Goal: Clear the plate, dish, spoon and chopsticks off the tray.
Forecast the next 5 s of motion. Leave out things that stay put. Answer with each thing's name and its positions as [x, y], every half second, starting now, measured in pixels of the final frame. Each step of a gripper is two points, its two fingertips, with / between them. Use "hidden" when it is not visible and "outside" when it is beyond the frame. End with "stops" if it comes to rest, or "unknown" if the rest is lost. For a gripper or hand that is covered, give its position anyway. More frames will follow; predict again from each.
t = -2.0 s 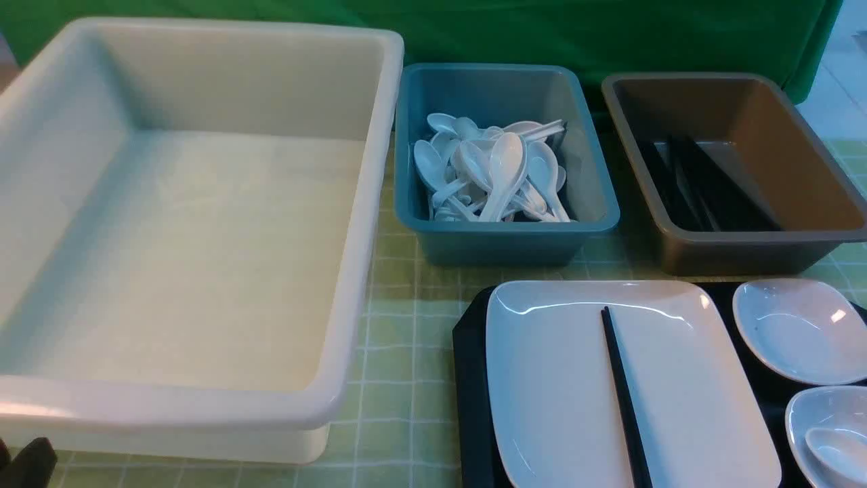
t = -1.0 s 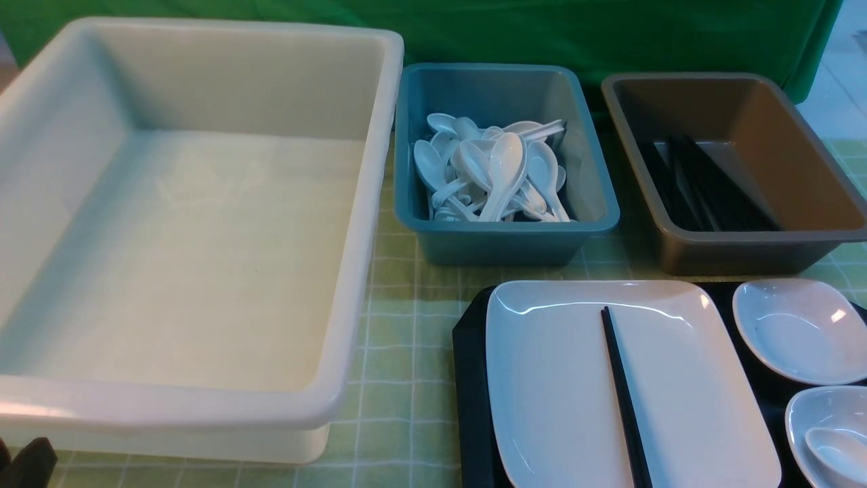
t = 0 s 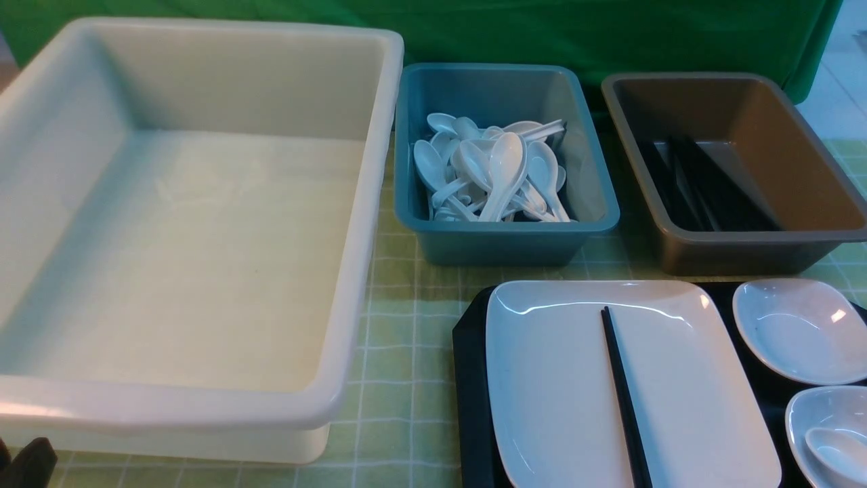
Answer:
white soup spoon: [843, 454] [843, 454] [843, 454] [843, 454] [843, 454] [842, 453] [840, 449] [837, 450] [839, 441] [842, 429] [802, 313]

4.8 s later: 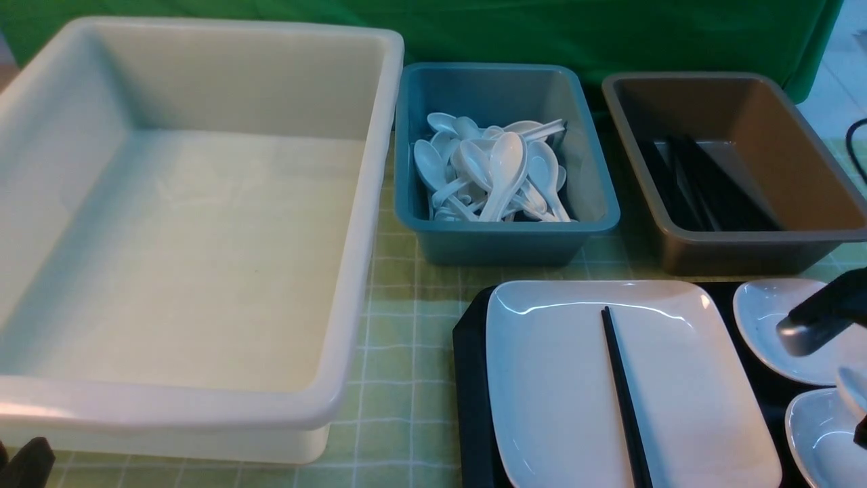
white soup spoon: [856, 400] [720, 182] [568, 114] [508, 156] [501, 167] stops
black chopsticks: [626, 400] [626, 400] [626, 400] [626, 400] [626, 400] [626, 400] [626, 400] [652, 388] [768, 219] [764, 134] [713, 171]
robot's right gripper: outside [748, 225]/[767, 218] [511, 122]/[528, 116] [518, 110]/[544, 99] [715, 200]/[715, 199] [721, 480]/[749, 475] [619, 476]/[656, 469] outside [776, 301]/[790, 299] [749, 124]/[761, 124] [764, 179]/[781, 176]

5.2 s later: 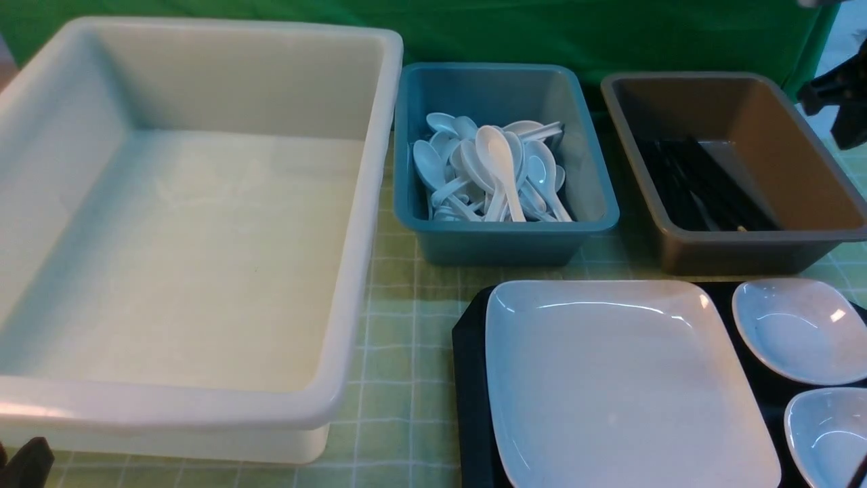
small white dish: [843, 442] [843, 442] [843, 442] [843, 442] [843, 442] [843, 442] [843, 442] hidden hidden [286, 177] [258, 236]
robot's right gripper: [830, 155]/[831, 155] outside outside outside outside outside outside outside [679, 205]/[682, 202] [280, 252]/[281, 248] [266, 304]/[267, 300]

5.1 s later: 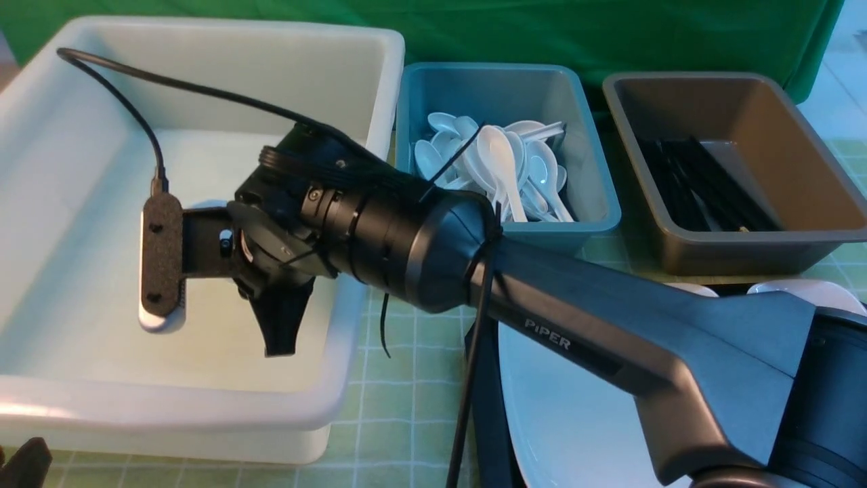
small white dish: [255, 244] [262, 291] [270, 297] [268, 305] stops
small white dish: [813, 332] [813, 332] hidden [813, 332] [813, 332] [813, 332] [830, 321] [816, 234] [435, 147] [243, 253] [244, 281]
robot's right gripper: [266, 305]/[266, 301] [289, 356]/[288, 326] [294, 282]/[294, 239] outside [833, 401]/[857, 377] [812, 408]/[833, 369] [826, 399]/[828, 389] [836, 315]/[838, 311] [340, 227]/[342, 222] [259, 310]/[259, 306] [272, 344]/[271, 335]

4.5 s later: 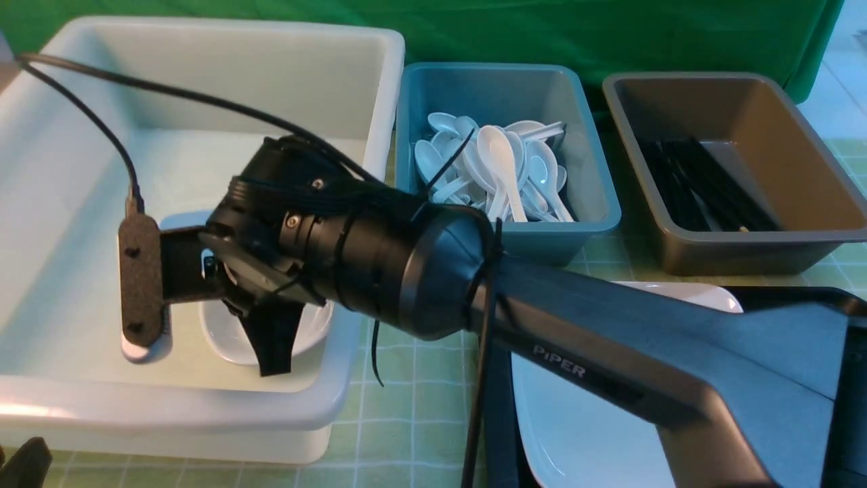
small white dish: [230, 260] [245, 282] [259, 300] [261, 300] [261, 300] [261, 300] [261, 300] [261, 300] [261, 300] [261, 300] hidden
robot's left gripper: outside/[18, 440] outside/[18, 440] outside/[18, 440] outside/[18, 440] outside/[18, 440] outside/[18, 439] outside/[17, 439] [30, 419]/[30, 400] outside [305, 327]/[305, 327] [465, 474]/[480, 476]
robot's right gripper: [260, 314]/[260, 311] [271, 345]/[271, 334] [278, 339]/[275, 303] [361, 106]/[362, 102] outside outside outside outside outside outside outside

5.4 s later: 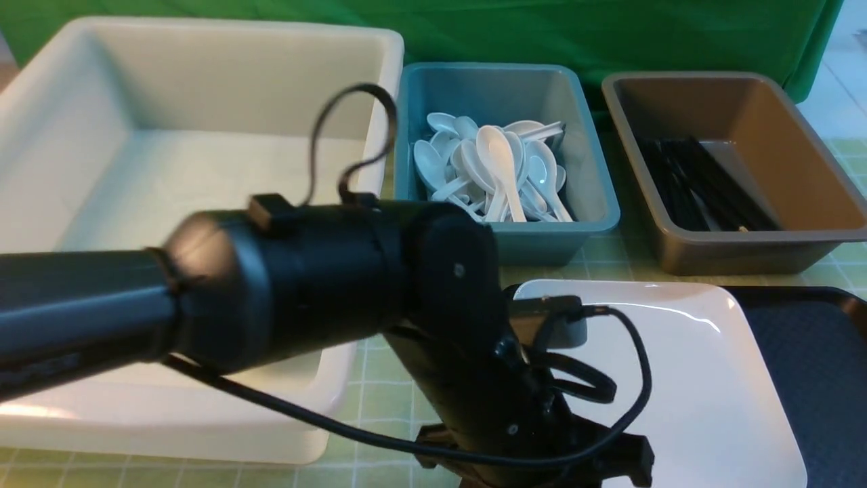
white square plate: [652, 389] [652, 389] [676, 371] [692, 389] [692, 389] [721, 391] [758, 392] [691, 317] [282, 125] [122, 95] [125, 141]
robot's left gripper: outside [543, 480]/[586, 478] [583, 469]/[625, 464] [598, 419]/[642, 422] [562, 442]/[615, 447] [583, 445]/[637, 444] [636, 424]/[641, 424] [624, 250]/[628, 249] outside outside [7, 146]/[9, 144]

